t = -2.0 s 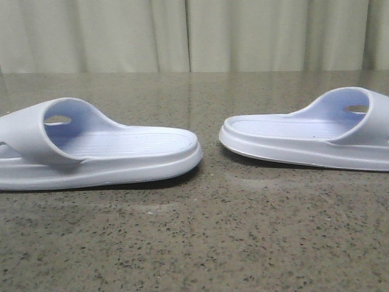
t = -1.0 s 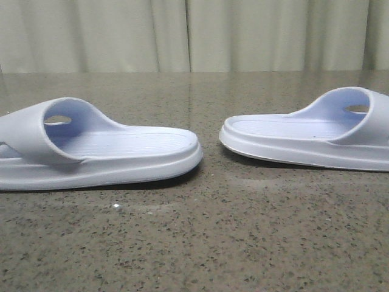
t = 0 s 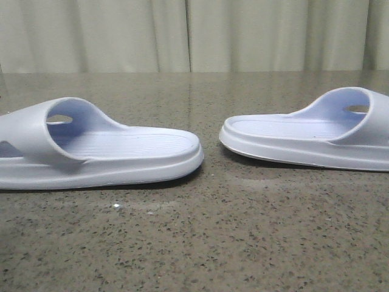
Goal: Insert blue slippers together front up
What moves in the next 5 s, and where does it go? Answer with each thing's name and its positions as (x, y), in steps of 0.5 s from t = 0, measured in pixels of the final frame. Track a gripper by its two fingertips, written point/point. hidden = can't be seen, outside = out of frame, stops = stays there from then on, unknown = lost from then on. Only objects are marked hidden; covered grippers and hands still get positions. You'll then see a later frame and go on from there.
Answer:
pale blue slipper: (90, 148) (92, 143) (94, 133) (97, 100) (105, 30) (107, 25) (108, 23) (108, 25) stops

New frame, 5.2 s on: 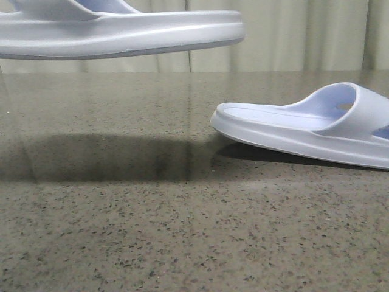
pale blue slipper: (108, 28) (108, 28) (109, 22) (110, 17) (111, 14) (108, 28) (89, 61) (91, 46) (88, 48) (95, 52) (122, 40)
pale blue slipper: (313, 127) (321, 64) hidden hidden hidden hidden (188, 11) (172, 5) (163, 6) (170, 8) (185, 5)

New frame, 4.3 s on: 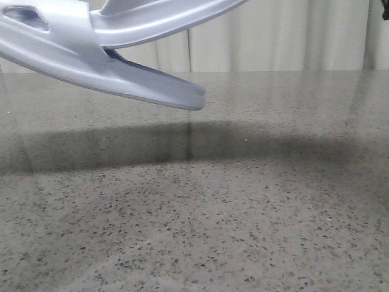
pale blue slipper: (84, 57) (111, 45) (139, 33) (152, 36) (145, 63) (138, 90) (134, 109) (135, 116) (136, 123) (137, 129) (137, 129)
pale blue slipper: (164, 10) (179, 6) (194, 3) (208, 11) (220, 38) (231, 65) (237, 84) (232, 89) (228, 96) (225, 102) (223, 101)
left gripper: outside outside outside outside outside outside (55, 60)/(44, 85) (60, 59)/(43, 100) (57, 65)/(31, 110) (44, 76)/(7, 112) outside

